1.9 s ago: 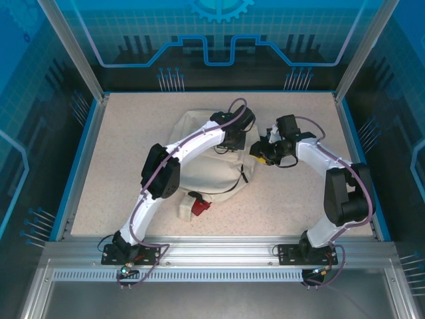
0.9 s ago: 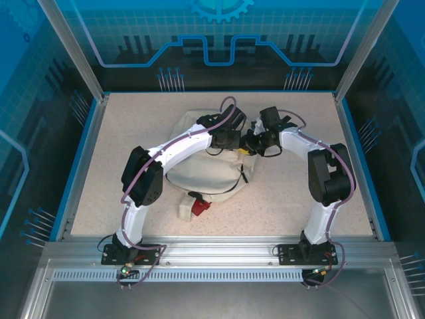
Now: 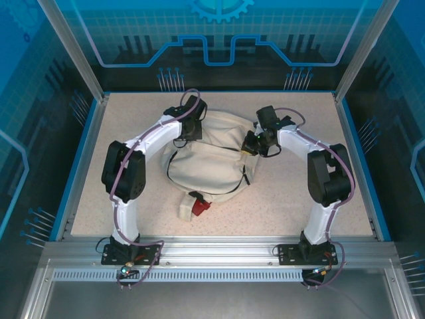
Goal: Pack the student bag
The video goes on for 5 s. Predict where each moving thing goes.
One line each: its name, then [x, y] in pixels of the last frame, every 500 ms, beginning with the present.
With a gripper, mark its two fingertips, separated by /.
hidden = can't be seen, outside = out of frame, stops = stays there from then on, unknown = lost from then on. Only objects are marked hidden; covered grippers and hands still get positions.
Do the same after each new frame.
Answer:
red wallet: [202, 204] [205, 201] [207, 200] [207, 200] [208, 200] [211, 203] [216, 208] [221, 212] [225, 215] [232, 216] [248, 215]
robot's left gripper: [189, 136]/[189, 136] [181, 130]/[185, 130] [168, 137]/[189, 135] [158, 163]/[181, 158] [155, 165]/[178, 159] [154, 165]/[177, 159] [155, 165]/[178, 159] [155, 165]/[178, 159] [155, 165]/[178, 159] [155, 165]/[178, 159] [161, 166]/[183, 159]
robot's right gripper: [244, 151]/[244, 151] [242, 141]/[242, 141] [241, 142]/[256, 146] [224, 202]/[239, 201] [206, 205]/[220, 206] [206, 202]/[221, 201] [222, 211]/[238, 209] [212, 213]/[235, 205] [213, 217]/[232, 207] [223, 216]/[236, 211] [240, 200]/[253, 200]

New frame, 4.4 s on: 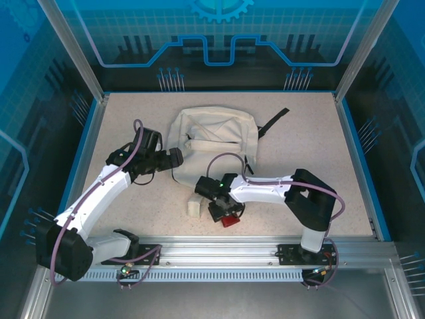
red wallet: [228, 216] [248, 215] [248, 215] [250, 215] [254, 211] [240, 180] [217, 167] [214, 163] [211, 158] [206, 154] [196, 150]
robot's left gripper: [155, 165]/[178, 159] [160, 165]/[182, 158] [164, 168]/[185, 160] [164, 168]/[185, 161] [166, 169]/[187, 161] [187, 173]/[204, 165] [203, 179]/[213, 172] [205, 176]/[212, 172] [211, 172]/[214, 171] [202, 159]/[203, 158] [195, 147]/[196, 146]
robot's right gripper: [219, 216]/[232, 209] [238, 206]/[251, 204] [235, 202]/[259, 201] [239, 211]/[261, 209] [246, 205]/[262, 205] [233, 172]/[247, 176] [210, 160]/[227, 165] [216, 161]/[226, 165] [216, 159]/[225, 164] [226, 142]/[239, 147] [224, 144]/[236, 147]

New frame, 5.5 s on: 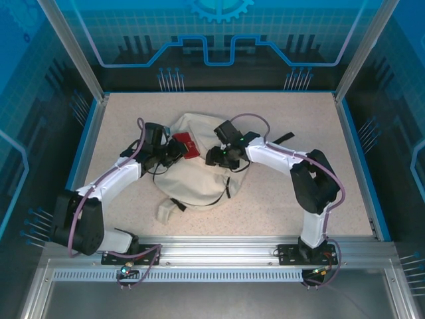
red wallet: [186, 146] [179, 153] [181, 160] [188, 163] [194, 159] [198, 154] [202, 156] [205, 155] [210, 153] [211, 153] hidden
robot's left gripper: [186, 152]/[187, 151] [179, 158]/[180, 157] [179, 165]/[180, 164] [187, 174]/[188, 173] [193, 168]/[194, 166] [195, 157]/[197, 153] [188, 164]/[192, 158] [196, 161]/[197, 160] [206, 157]/[207, 153] [186, 167]/[192, 157] [176, 160]/[184, 150]
robot's right gripper: [210, 163]/[223, 165] [202, 149]/[216, 148] [206, 152]/[208, 152] [206, 139]/[206, 139] [204, 142]/[204, 142] [204, 141]/[204, 141] [205, 143]/[205, 143] [205, 143]/[205, 143] [205, 144]/[205, 144] [208, 150]/[208, 150] [222, 158]/[222, 158]

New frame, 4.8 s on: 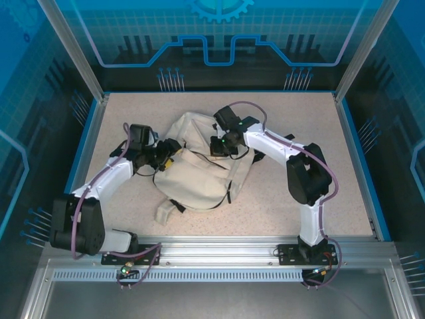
beige backpack: [203, 163] [207, 166] [210, 169] [213, 171] [214, 172] [215, 172] [215, 171] stops
robot's left gripper: [173, 160]/[181, 150] [176, 160]/[185, 150] [169, 165]/[178, 154] [162, 169]/[173, 156] [161, 170]/[172, 156] [168, 164]/[178, 151] [184, 157]/[190, 149] [190, 155]/[193, 153] [191, 156]/[197, 154] [195, 155]/[196, 154] [193, 154]/[194, 154]
robot's right gripper: [214, 155]/[214, 155] [226, 160]/[233, 159] [193, 148]/[204, 143] [194, 154]/[201, 149] [201, 150]/[201, 150] [198, 142]/[198, 142] [201, 147]/[201, 147] [199, 147]/[199, 147] [199, 147]/[199, 147] [200, 146]/[200, 146] [210, 150]/[210, 150]

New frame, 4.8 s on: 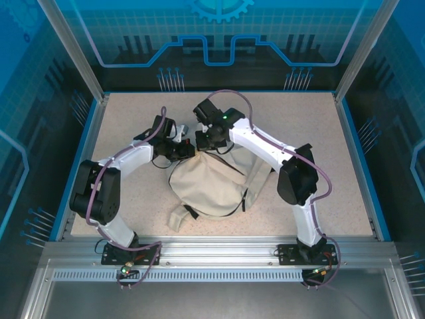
beige backpack: [218, 169] [218, 170] [220, 173] [220, 173] [220, 173] [219, 173] [218, 173] [216, 171] [205, 155] stops
robot's left gripper: [195, 154]/[195, 154] [189, 154]/[190, 154] [188, 151]/[197, 146] [200, 163]/[207, 155] [204, 166]/[209, 159] [204, 161]/[204, 161] [197, 159]/[197, 159] [194, 155]/[194, 155] [179, 141]/[180, 141] [160, 136]/[177, 122] [124, 141]/[148, 132]
robot's right gripper: [203, 147]/[203, 147] [224, 157]/[224, 157] [225, 158]/[225, 158] [219, 157]/[219, 157] [216, 157]/[216, 157] [223, 157]/[223, 157] [240, 161]/[240, 161] [249, 163]/[249, 163] [230, 138]/[230, 138] [227, 126]/[251, 124] [299, 134]/[327, 139]

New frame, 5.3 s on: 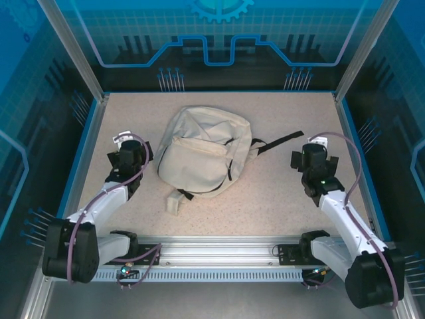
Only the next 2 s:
robot's left gripper: [118, 152]/[142, 145] [129, 153]/[152, 150] [135, 151]/[157, 149] stops
robot's right gripper: [301, 154]/[328, 158] [290, 154]/[314, 155] [280, 151]/[303, 150] [274, 150]/[297, 146] [275, 149]/[297, 146]

